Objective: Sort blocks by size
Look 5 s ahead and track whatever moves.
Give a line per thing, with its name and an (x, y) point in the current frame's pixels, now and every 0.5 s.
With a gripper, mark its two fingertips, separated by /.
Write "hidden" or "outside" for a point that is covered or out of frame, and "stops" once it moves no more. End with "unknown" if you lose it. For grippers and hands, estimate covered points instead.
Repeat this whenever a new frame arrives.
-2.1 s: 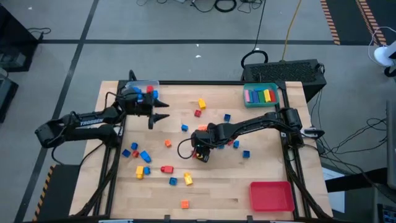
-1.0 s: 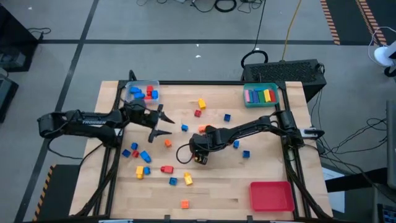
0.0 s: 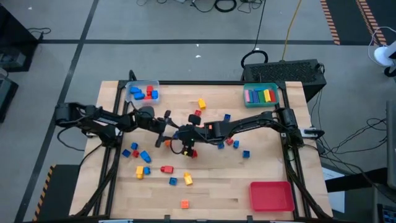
long blue block: (179, 134) (178, 133) (178, 131) (179, 125) (175, 116) (163, 104) (151, 93) (144, 90) hidden hidden hidden
robot's left gripper: (182, 130)/(179, 139) (182, 129)/(179, 139) (182, 131)/(181, 136) (182, 123)/(181, 128) (179, 115)/(180, 121) (167, 101)/(170, 106) (147, 88)/(152, 90) (142, 90)/(149, 91) (145, 89)/(152, 92) (150, 88)/(156, 91) (150, 88)/(157, 91)
robot's right gripper: (179, 137)/(181, 132) (178, 137)/(179, 132) (176, 139)/(179, 129) (189, 132)/(193, 124) (197, 136)/(200, 128) (201, 133)/(205, 125) (201, 132)/(205, 125) (200, 131)/(204, 124) (205, 110)/(211, 105) (198, 105)/(204, 101) (198, 107)/(204, 103)

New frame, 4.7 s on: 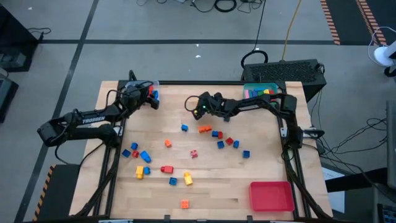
long yellow block: hidden hidden (185, 110) (179, 114) (175, 118) (174, 119) (168, 108) (155, 90) (149, 90) (153, 95) (153, 95)
robot's left gripper: (150, 88)/(157, 91) (151, 88)/(157, 92) (166, 98)/(169, 105) (172, 109)/(173, 117) (174, 115)/(173, 124) (174, 118)/(174, 124) (173, 110)/(174, 115) (147, 85)/(151, 88) (140, 85)/(148, 87) (150, 89)/(157, 94) (149, 103)/(155, 108)
robot's right gripper: (197, 105)/(203, 101) (199, 107)/(203, 104) (185, 112)/(187, 109) (178, 116)/(180, 112) (175, 122)/(175, 117) (174, 124)/(174, 119) (179, 116)/(181, 110) (183, 112)/(188, 106) (181, 114)/(185, 107) (175, 124)/(177, 116) (170, 134)/(171, 125)

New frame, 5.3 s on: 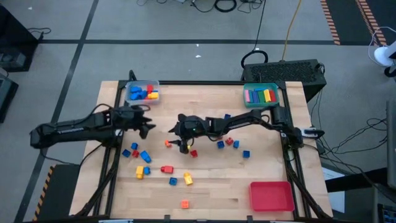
long yellow block: (188, 178) (188, 178) hidden hidden hidden hidden hidden hidden hidden hidden (176, 154)
robot's left gripper: (152, 120)/(156, 125) (159, 135)/(159, 142) (167, 149)/(165, 158) (172, 154)/(170, 162) (172, 155)/(170, 163) (172, 155)/(170, 163) (171, 155)/(170, 163) (172, 155)/(170, 163) (174, 152)/(172, 160) (178, 152)/(175, 161) (178, 151)/(176, 159)
robot's right gripper: (168, 142)/(168, 133) (172, 162)/(172, 153) (181, 181)/(183, 172) (187, 179)/(193, 172) (192, 194)/(200, 190) (194, 195)/(202, 193) (191, 194)/(199, 192) (193, 184)/(198, 182) (187, 166)/(190, 163) (179, 158)/(181, 153) (177, 158)/(178, 153)

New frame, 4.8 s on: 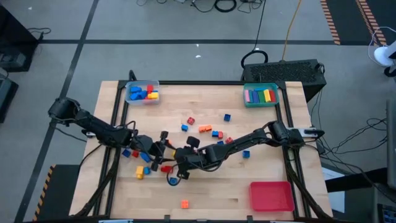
long yellow block: (176, 154) (176, 154) (179, 131) (163, 109) (147, 88) (142, 88) stops
robot's left gripper: (178, 151)/(176, 160) (178, 152)/(177, 157) (179, 129)/(180, 134) (167, 101)/(170, 104) (143, 90)/(147, 92) (136, 89)/(144, 90) (151, 103)/(156, 106) (146, 110)/(151, 114) (145, 108)/(151, 112) stops
robot's right gripper: (177, 157)/(179, 153) (177, 158)/(179, 152) (198, 149)/(205, 141) (195, 140)/(200, 132) (179, 133)/(182, 124) (168, 137)/(170, 128) (161, 146)/(161, 137) (153, 150)/(154, 140) (144, 156)/(148, 143) stops

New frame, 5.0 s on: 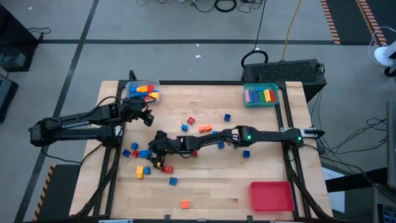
long blue block: (145, 154) (145, 154) (144, 147) (144, 135) (148, 115) (151, 96) (166, 94) (188, 104) (200, 107) stops
robot's left gripper: (146, 106)/(152, 110) (147, 105)/(152, 109) (147, 105)/(152, 109) (145, 102)/(151, 106) (138, 94)/(144, 97) (139, 93)/(145, 95) (141, 93)/(147, 96) (150, 107)/(154, 112) (160, 109)/(163, 115) (164, 111)/(167, 118) (169, 106)/(172, 113)
robot's right gripper: (146, 158)/(148, 145) (147, 158)/(148, 148) (147, 154)/(147, 151) (147, 133)/(148, 130) (152, 102)/(153, 99) (154, 90)/(156, 87) (153, 90)/(157, 83) (163, 109)/(166, 100) (188, 112)/(191, 103) (200, 110)/(202, 102) (202, 109)/(204, 101)

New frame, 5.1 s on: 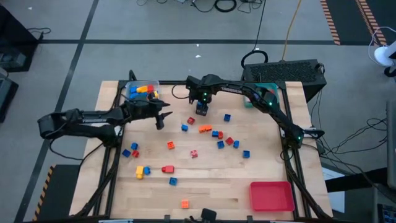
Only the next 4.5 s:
long blue block: (200, 105) (198, 106) (192, 106) (184, 105) (179, 107) (173, 100) (157, 88) (147, 86) (147, 88) (146, 90)
robot's left gripper: (170, 105)/(173, 112) (175, 100)/(177, 106) (177, 103)/(179, 110) (178, 100)/(180, 111) (180, 104)/(182, 112) (179, 102)/(180, 107) (150, 84)/(154, 85) (144, 86)/(150, 87) (148, 91)/(155, 94) (150, 113)/(155, 117)
robot's right gripper: (202, 109)/(204, 102) (201, 107)/(201, 104) (193, 108)/(193, 104) (186, 106)/(186, 102) (181, 109)/(181, 105) (182, 107)/(182, 100) (186, 100)/(189, 93) (183, 105)/(185, 99) (179, 111)/(180, 104) (175, 122)/(174, 114)

